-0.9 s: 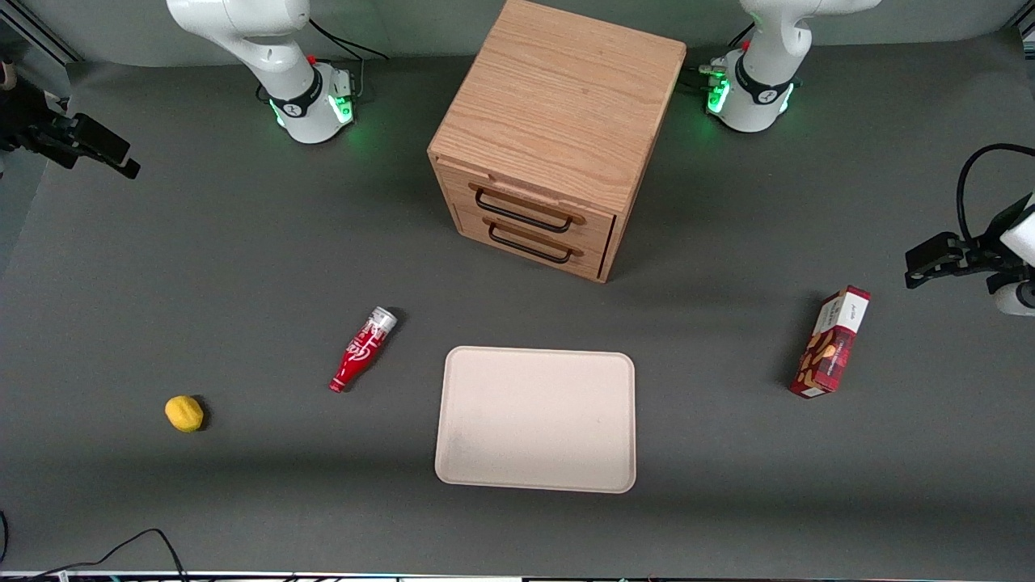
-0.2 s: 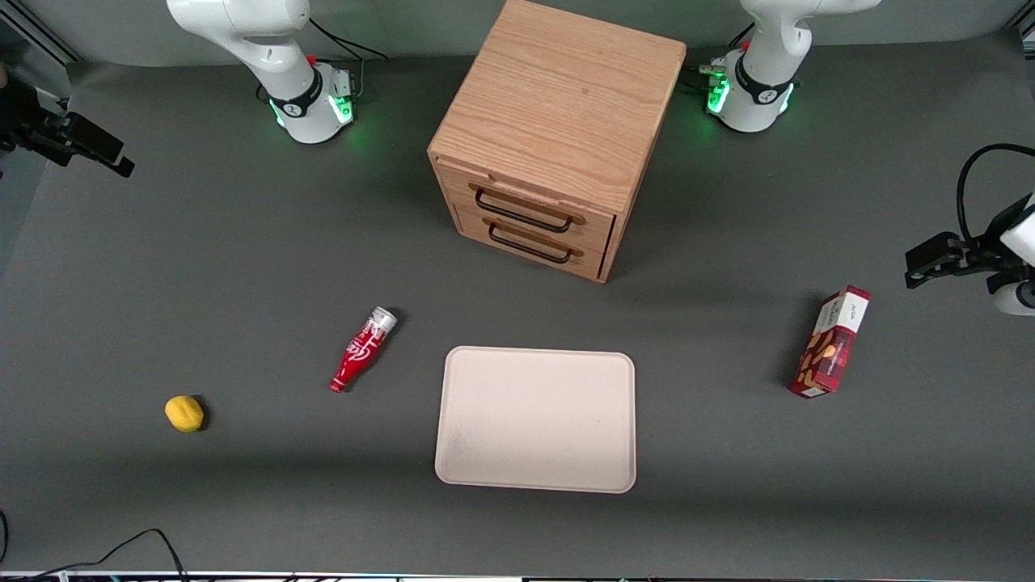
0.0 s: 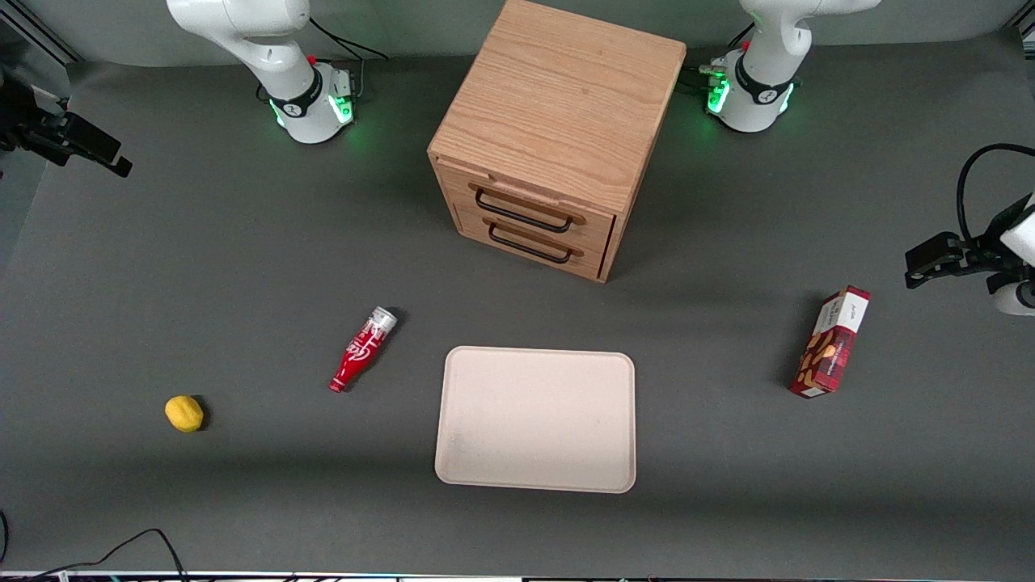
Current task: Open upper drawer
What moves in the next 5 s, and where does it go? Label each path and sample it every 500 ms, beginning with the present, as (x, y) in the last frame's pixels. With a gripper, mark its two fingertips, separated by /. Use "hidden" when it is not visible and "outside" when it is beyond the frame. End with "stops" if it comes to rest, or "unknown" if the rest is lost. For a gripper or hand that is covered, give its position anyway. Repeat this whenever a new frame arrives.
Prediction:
wooden upper drawer with black handle: (550, 142) (550, 142) (550, 142) (550, 142) (550, 142) (550, 142) (550, 142) (550, 142) (550, 142) (544, 155) (538, 172)
gripper: (70, 161)/(127, 171) (117, 154)/(175, 148) (191, 166)/(247, 138) (291, 170)/(333, 125) (396, 251)/(430, 203) (448, 268)/(477, 220) (473, 258)/(499, 209) (495, 262)/(519, 216) (502, 254)/(526, 208) (501, 263)/(525, 219) (491, 293)/(518, 250)

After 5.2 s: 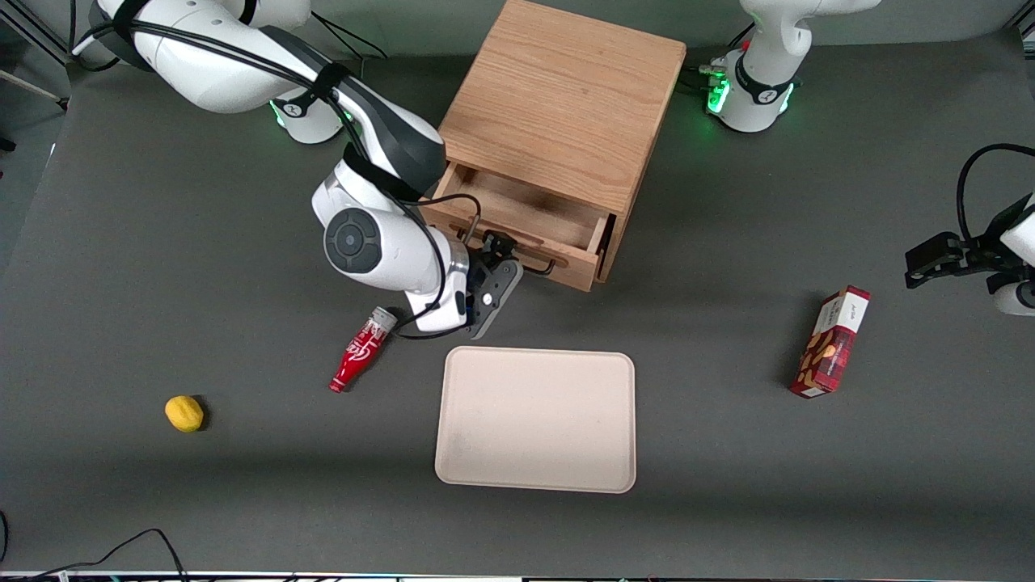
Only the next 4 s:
wooden upper drawer with black handle: (535, 178) (524, 207) (513, 234) (507, 247) (502, 258) stops
gripper: (486, 303)/(514, 260) (476, 336)/(506, 295) (460, 367)/(492, 327) (448, 378)/(482, 337) (442, 386)/(476, 346) (431, 394)/(466, 354) (373, 354)/(415, 306) (149, 223)/(218, 192) (96, 153)/(164, 148)

